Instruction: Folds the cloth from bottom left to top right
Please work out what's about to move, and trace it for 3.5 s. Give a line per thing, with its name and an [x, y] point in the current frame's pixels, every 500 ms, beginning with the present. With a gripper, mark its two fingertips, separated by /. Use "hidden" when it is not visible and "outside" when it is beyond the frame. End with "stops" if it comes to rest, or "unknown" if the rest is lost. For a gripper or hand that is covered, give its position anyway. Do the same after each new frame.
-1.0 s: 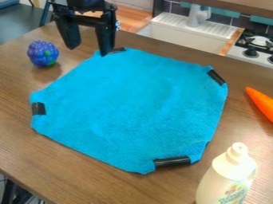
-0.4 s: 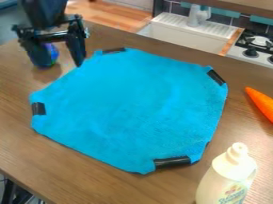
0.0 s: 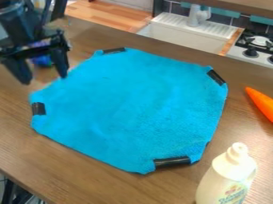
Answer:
blue cloth with black taped corners: [133, 107] [133, 107] [133, 107] [130, 108] [135, 108] [150, 104] [157, 97] [163, 94]
black robot gripper: [26, 83]/[64, 77] [21, 109]/[57, 102] [27, 116]/[52, 109] [32, 105]/[42, 103] [46, 84]/[54, 82] [84, 56]/[92, 53] [134, 44]/[140, 42] [167, 49]/[173, 47]

